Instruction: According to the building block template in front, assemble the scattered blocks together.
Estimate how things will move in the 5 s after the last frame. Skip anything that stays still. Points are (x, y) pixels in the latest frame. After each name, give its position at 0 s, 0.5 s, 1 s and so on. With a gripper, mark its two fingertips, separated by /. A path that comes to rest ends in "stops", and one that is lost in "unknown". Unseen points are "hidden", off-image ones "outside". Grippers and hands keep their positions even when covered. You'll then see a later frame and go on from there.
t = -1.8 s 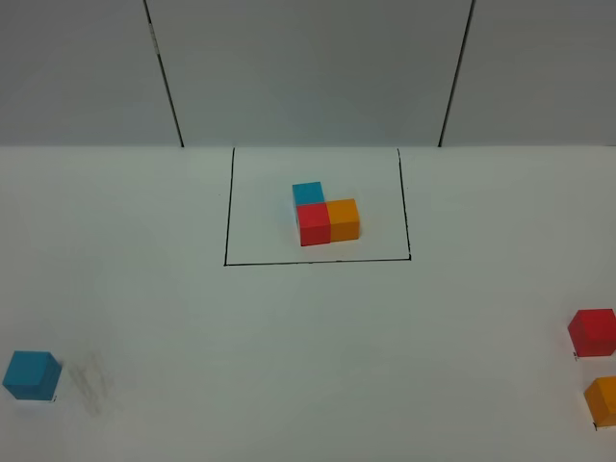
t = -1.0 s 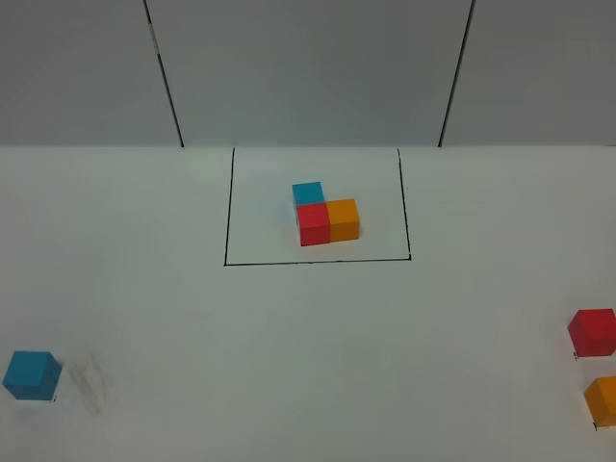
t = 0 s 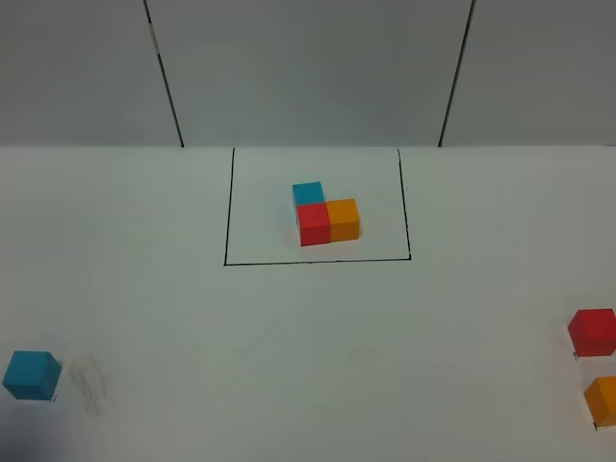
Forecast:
blue cube: (32, 375) (32, 375) (32, 375) (32, 375) (32, 375) (32, 375) (29, 377) (24, 379) (96, 306) (237, 265) (307, 294)
left gripper: outside outside (30, 342)/(0, 348) (41, 359)/(0, 364) (48, 372)/(0, 377) (55, 380)/(0, 381) (50, 375)/(2, 377) (44, 375)/(1, 375) (102, 321)/(95, 302) (230, 297)/(248, 266) (302, 329)/(314, 294)

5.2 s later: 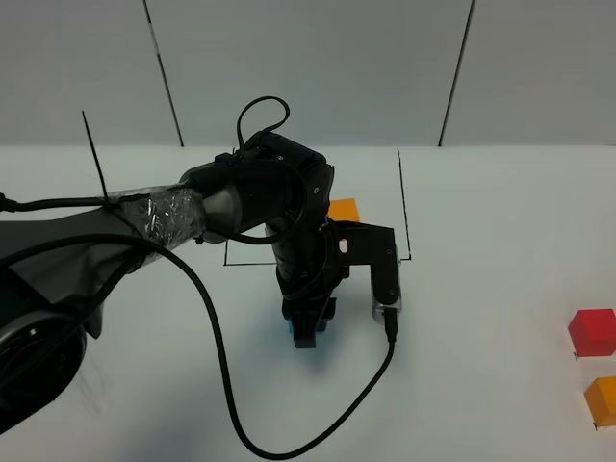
blue cube: (307, 312) (317, 314) stops
left gripper: (305, 346)/(313, 310) (315, 351)/(321, 312) (317, 353)/(323, 313) (330, 333)/(315, 310) (299, 237)/(267, 233) (175, 156)/(139, 167) (69, 99)/(31, 122) outside outside outside outside

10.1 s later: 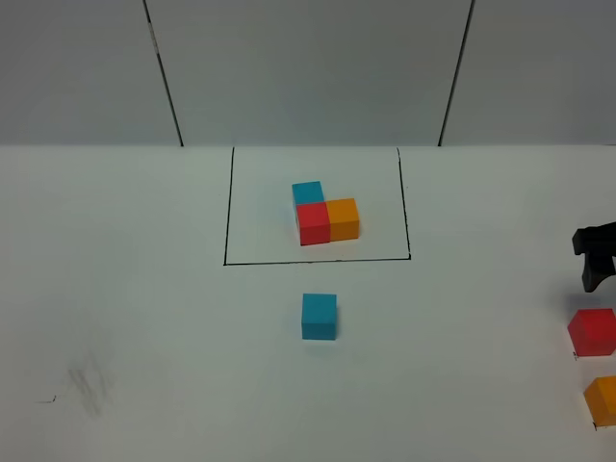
red cube: (594, 332) (594, 332) (594, 332) (594, 332) (595, 333) (594, 331) (577, 321) (488, 284) (412, 328) (359, 356) (344, 358)
right gripper: (588, 291)/(614, 289) (574, 323)/(614, 321) (569, 325)/(614, 325) (566, 335)/(614, 334) (573, 333)/(614, 332) (576, 330)/(614, 330) (558, 319)/(601, 319) (465, 283)/(515, 283) (389, 324)/(437, 328) (336, 352)/(381, 358) (322, 355)/(366, 360)

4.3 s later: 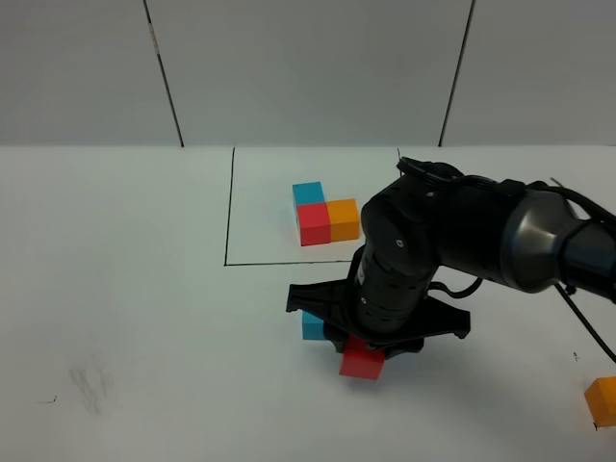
red cube: (364, 355) (349, 357) (335, 360) (320, 362) (319, 362) (320, 357) (323, 349) (318, 349) stops
right gripper: (341, 350)/(387, 357) (327, 354)/(371, 359) (313, 357)/(356, 362) (299, 361)/(340, 364) (298, 362)/(339, 365) (300, 358)/(340, 361) (302, 350)/(343, 352) (298, 350)/(339, 353) stops

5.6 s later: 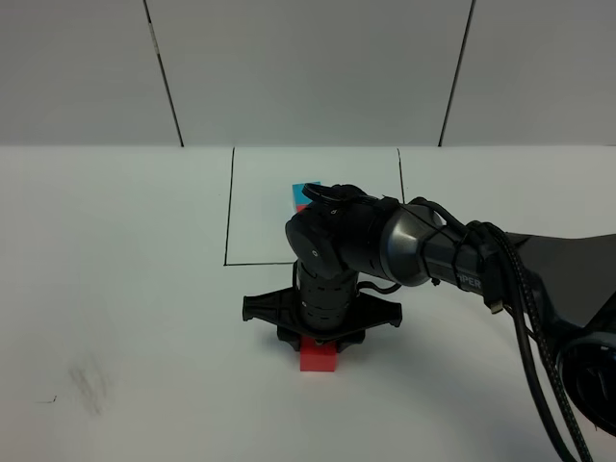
right gripper: (298, 349)/(339, 350) (277, 340)/(363, 332) (290, 219)/(380, 198) outside outside outside outside outside outside outside outside

